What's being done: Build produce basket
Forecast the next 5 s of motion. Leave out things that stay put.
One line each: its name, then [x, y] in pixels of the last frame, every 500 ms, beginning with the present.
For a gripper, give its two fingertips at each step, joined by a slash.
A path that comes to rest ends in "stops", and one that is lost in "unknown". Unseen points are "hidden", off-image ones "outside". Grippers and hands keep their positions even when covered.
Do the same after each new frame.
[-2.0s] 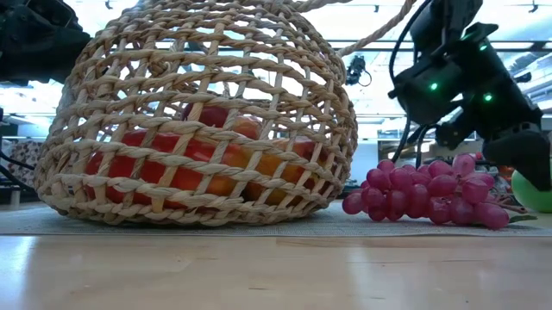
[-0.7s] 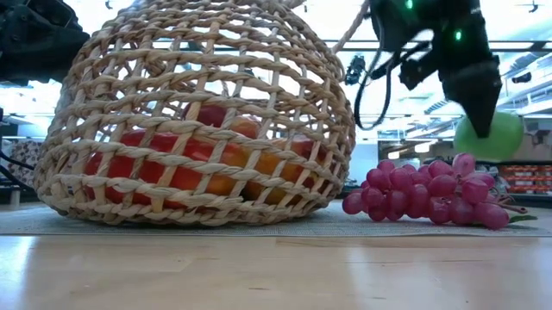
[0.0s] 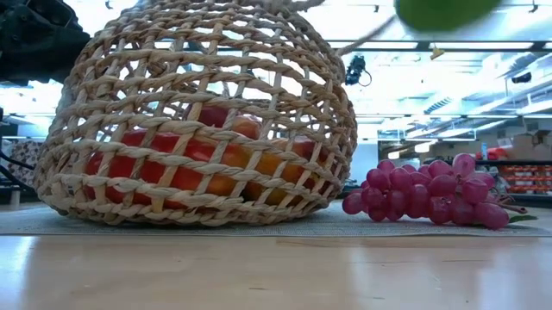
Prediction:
green apple: [447, 0] hidden hidden hidden hidden hidden hidden hidden [248, 102] [240, 109] [231, 117]
dark red apple: [210, 126] [210, 126] [210, 126] [210, 126] [210, 126] [210, 126] [210, 126] [202, 125] [191, 125] [183, 125] [175, 126]
right gripper: outside outside outside outside outside outside outside outside [231, 95]/[266, 100] [229, 76]/[267, 81] [226, 57]/[269, 62]

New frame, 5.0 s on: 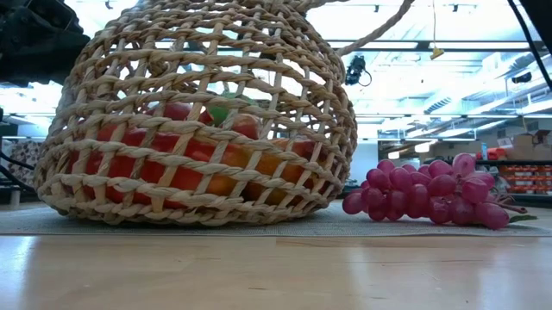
green apple: [231, 117] [224, 126] stops

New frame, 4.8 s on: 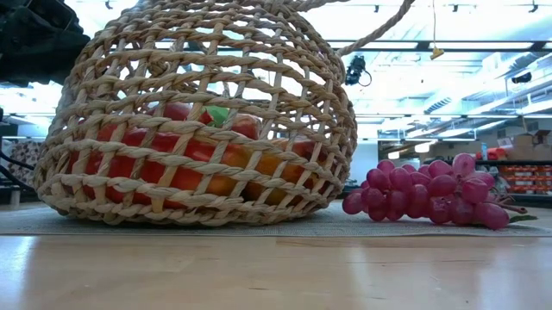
red pomegranate: hidden hidden hidden hidden hidden hidden hidden [218, 57] [208, 97] [200, 105] [194, 107]
right gripper: outside outside outside outside outside outside outside [195, 48]/[241, 57] [188, 87]/[233, 100] [184, 96]/[229, 110] [181, 94]/[229, 115]

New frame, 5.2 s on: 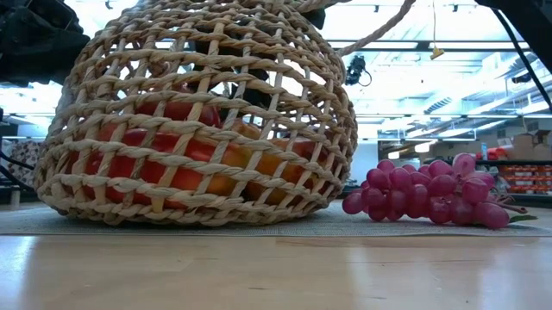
red pomegranate: [191, 108] [185, 109] [185, 109] [185, 109] [185, 109] [185, 109] [185, 109] [185, 109] [185, 109] [184, 109] [180, 109]
right gripper: [179, 93]/[229, 117] [183, 67]/[219, 88] [191, 19]/[229, 33] outside outside outside [485, 98]/[469, 103] [428, 157]/[424, 153] [411, 174]/[416, 171] [428, 217]/[433, 198] [423, 212]/[430, 198]

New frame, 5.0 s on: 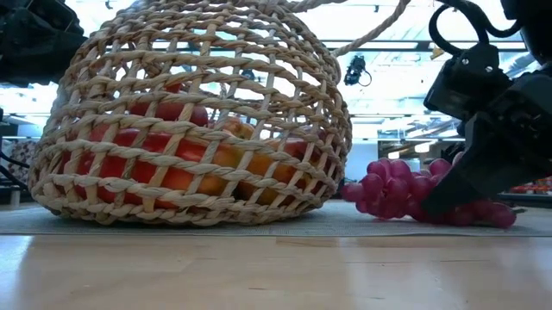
bunch of purple grapes: [431, 193] [419, 155] [414, 93] hidden hidden hidden hidden [388, 172] [463, 193] [513, 207] [514, 207]
right gripper: [423, 212]/[430, 198] [416, 179]/[412, 186] [417, 100]/[407, 124] outside outside outside outside outside outside outside outside

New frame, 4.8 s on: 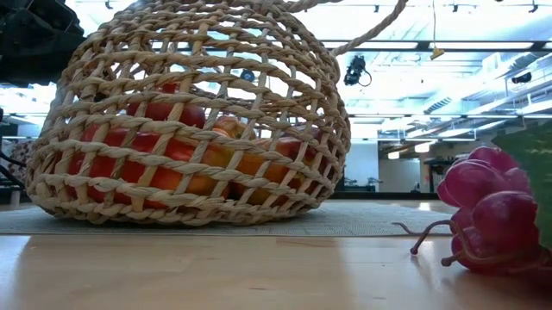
bunch of purple grapes: [513, 207] [515, 207] [511, 200] [507, 193] [482, 169] [427, 118] [371, 68] hidden hidden hidden hidden
right gripper: outside [550, 172]/[438, 171] [550, 181]/[440, 176] [550, 189]/[442, 182] [527, 171]/[430, 165] [466, 113]/[395, 113] [404, 56]/[361, 62] outside outside outside outside

